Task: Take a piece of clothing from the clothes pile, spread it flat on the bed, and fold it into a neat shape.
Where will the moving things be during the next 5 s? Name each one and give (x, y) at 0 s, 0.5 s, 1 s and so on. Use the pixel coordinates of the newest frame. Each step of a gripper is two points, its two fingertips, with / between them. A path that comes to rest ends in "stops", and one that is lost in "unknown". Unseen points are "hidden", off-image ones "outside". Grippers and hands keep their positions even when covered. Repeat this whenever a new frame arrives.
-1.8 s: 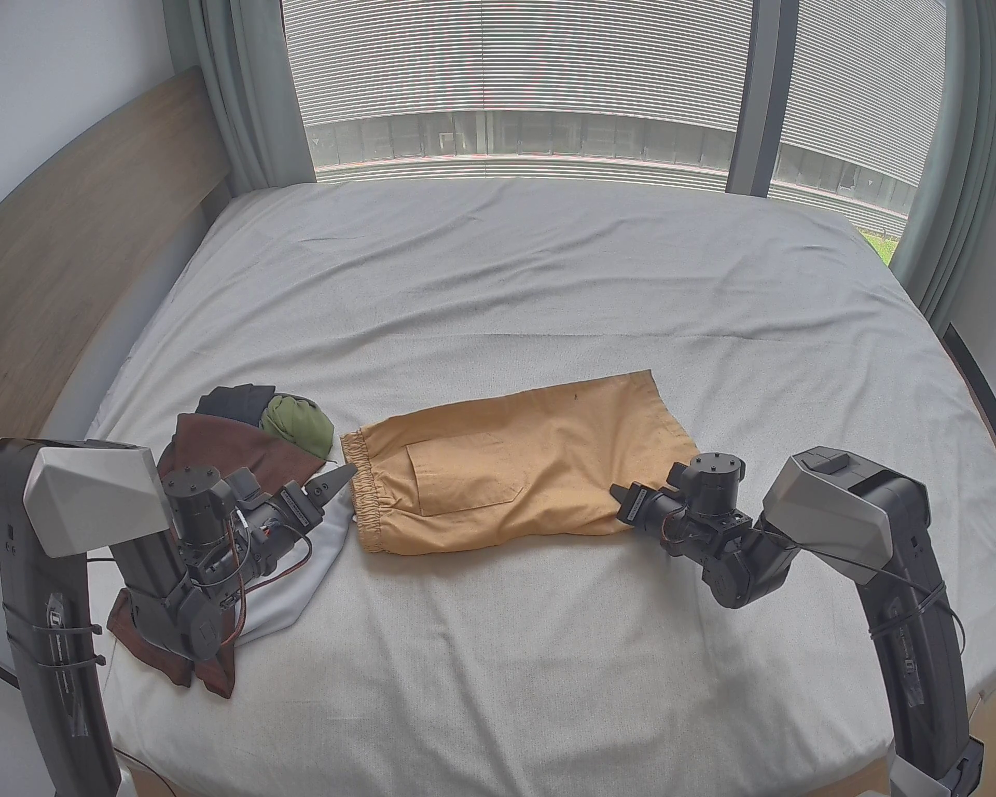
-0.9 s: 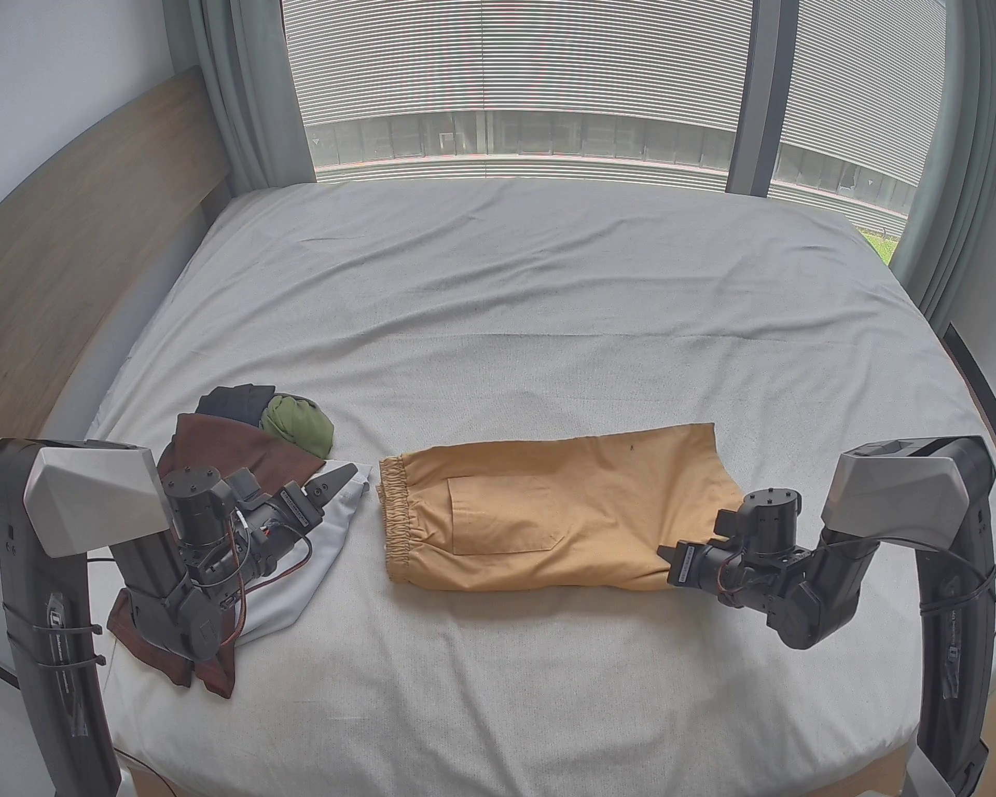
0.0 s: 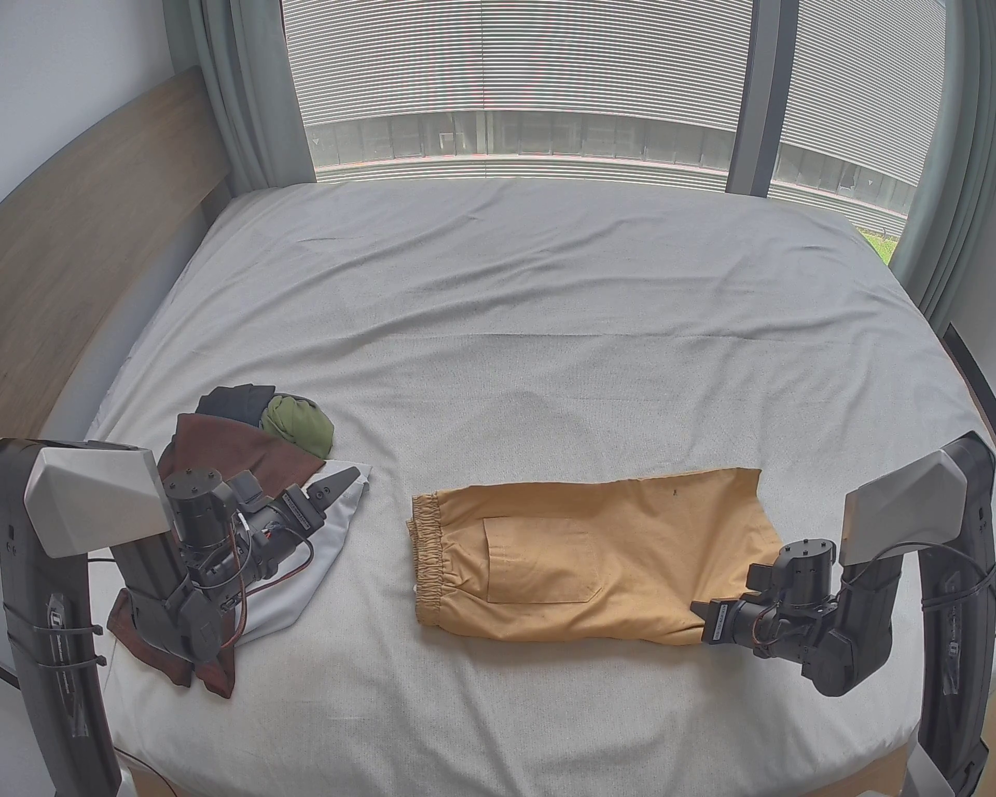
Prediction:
tan shorts: (604, 560) (604, 563) (604, 563) (604, 563) (604, 563) (604, 563) (604, 563) (605, 562) (605, 561) (589, 557) (562, 562)
robot's left gripper: (319, 502)/(355, 472) (321, 507)/(358, 477) (323, 509)/(360, 480) (336, 525)/(374, 496) (369, 550)/(406, 517) (403, 583)/(443, 551) (413, 602)/(460, 567) (433, 570)/(479, 532) (441, 557)/(470, 530) (424, 532)/(429, 527) (393, 539)/(399, 534)
robot's right gripper: (695, 603)/(701, 603) (662, 658)/(713, 651) (633, 669)/(687, 657) (601, 547)/(653, 541) (612, 479)/(657, 484) (634, 462)/(676, 471) stops

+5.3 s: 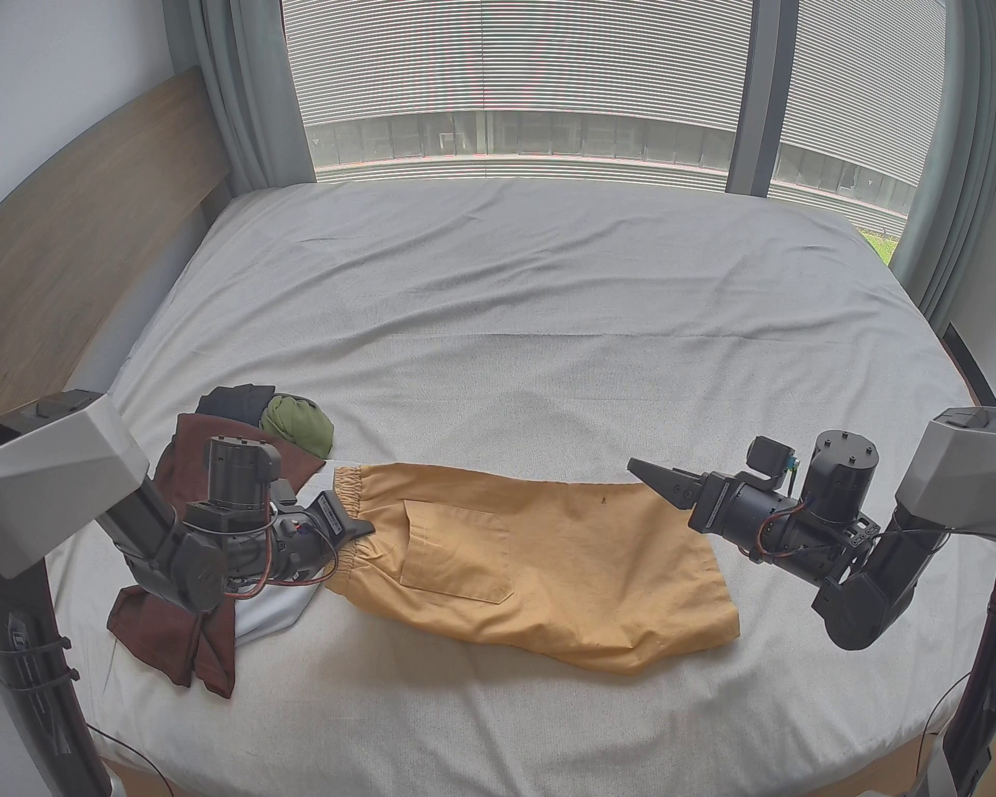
tan shorts: (537, 562) (507, 568) (523, 567) (546, 562) (573, 563) (589, 567) (593, 572) (596, 576) stops
robot's left gripper: (365, 532)/(371, 526) (330, 535)/(335, 530) (363, 514)/(369, 509) (419, 502)/(426, 496) (487, 488)/(494, 483) (546, 504)/(553, 498) (594, 527)/(602, 522) (599, 543)/(607, 538) (590, 545)/(614, 531) (566, 547)/(628, 510) (478, 536)/(536, 493)
robot's right gripper: (634, 461)/(676, 469) (632, 462)/(675, 470) (635, 460)/(676, 468) (643, 455)/(684, 464) (652, 449)/(693, 459) (679, 432)/(717, 446) (690, 429)/(727, 444) (690, 429)/(727, 444) (689, 429)/(726, 444) (688, 433)/(725, 448) (678, 477)/(719, 489)

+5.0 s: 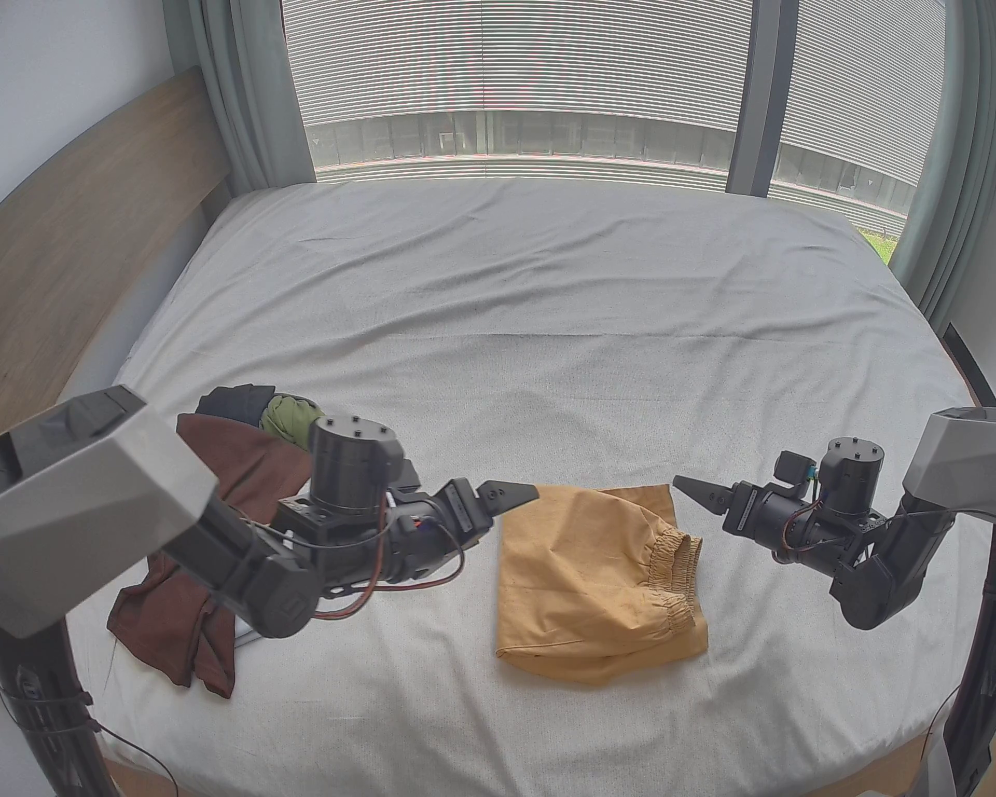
tan shorts: (598, 581) (598, 581) (598, 581) (598, 581) (598, 581) (598, 581) (596, 581) (594, 580) (588, 573) (577, 545) (568, 492)
robot's left gripper: (478, 536)/(536, 493) (382, 533)/(433, 491) (375, 535)/(425, 498) (379, 550)/(430, 515) (382, 549)/(432, 515) (384, 554)/(435, 522) (384, 553)/(435, 521) (384, 553)/(434, 521) (380, 540)/(429, 509) (364, 537)/(410, 512) (349, 527)/(406, 535)
robot's right gripper: (678, 477)/(719, 489) (639, 538)/(683, 541) (608, 611)/(655, 603) (633, 621)/(681, 615) (660, 605)/(706, 604) (649, 619)/(694, 621) (622, 618)/(666, 626) (625, 613)/(658, 619) (622, 593)/(633, 594) (608, 535)/(619, 535) (598, 467)/(608, 469)

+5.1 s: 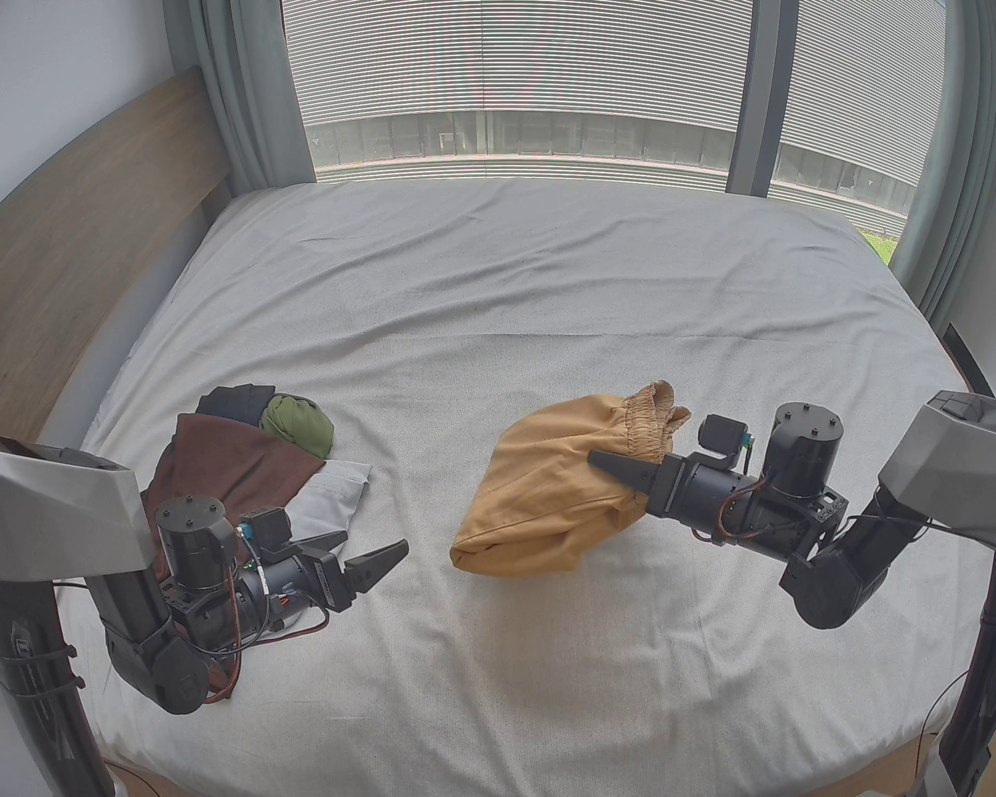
tan shorts: (566, 481) (545, 434) (531, 422) (523, 405) (512, 411) (529, 459) (531, 466) stops
robot's left gripper: (346, 533)/(404, 544) (341, 544)/(398, 555) (340, 547)/(397, 558) (341, 548)/(397, 558) (335, 550)/(391, 559) (334, 550)/(390, 559) (333, 547)/(389, 556) (332, 545)/(387, 554) (330, 540)/(385, 548) (327, 539)/(381, 546) (326, 533)/(379, 539)
robot's right gripper: (593, 452)/(603, 454) (573, 398)/(583, 403) (556, 383)/(566, 388) (547, 368)/(557, 373) (532, 378)/(542, 382) (563, 451)/(572, 453) (561, 480)/(579, 483) (596, 448)/(634, 460) (582, 393)/(623, 407) (548, 454)/(592, 462) (567, 431)/(614, 442)

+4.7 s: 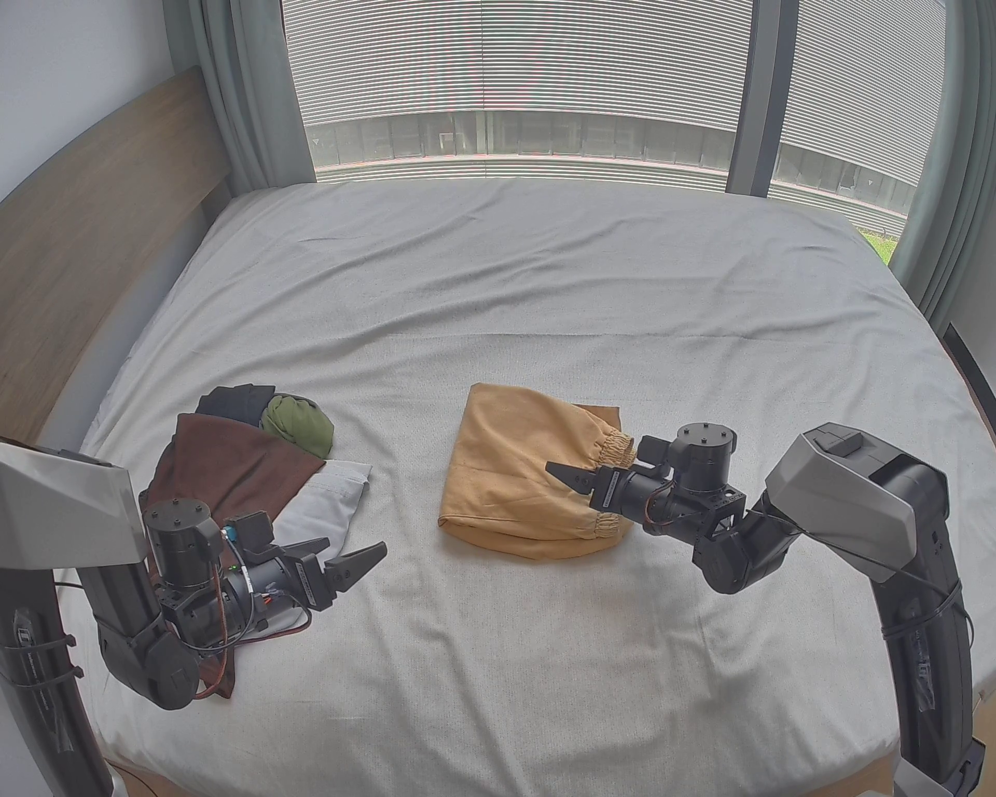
robot's left gripper: (327, 539)/(382, 547) (313, 504)/(364, 510) (239, 469)/(274, 492) (160, 589)/(177, 654) (123, 699)/(142, 792) (92, 692)/(124, 795) (76, 673)/(118, 768) (46, 645)/(102, 715) (39, 658)/(107, 701) (42, 666)/(111, 703) (42, 666)/(111, 704)
robot's right gripper: (552, 463)/(597, 471) (599, 387)/(648, 397) (795, 361)/(830, 362) (965, 529)/(971, 486) (982, 648)/outside (994, 643)/outside (993, 648)/outside (992, 620)/outside (984, 621)/outside (963, 641)/outside (950, 654)/(995, 622)

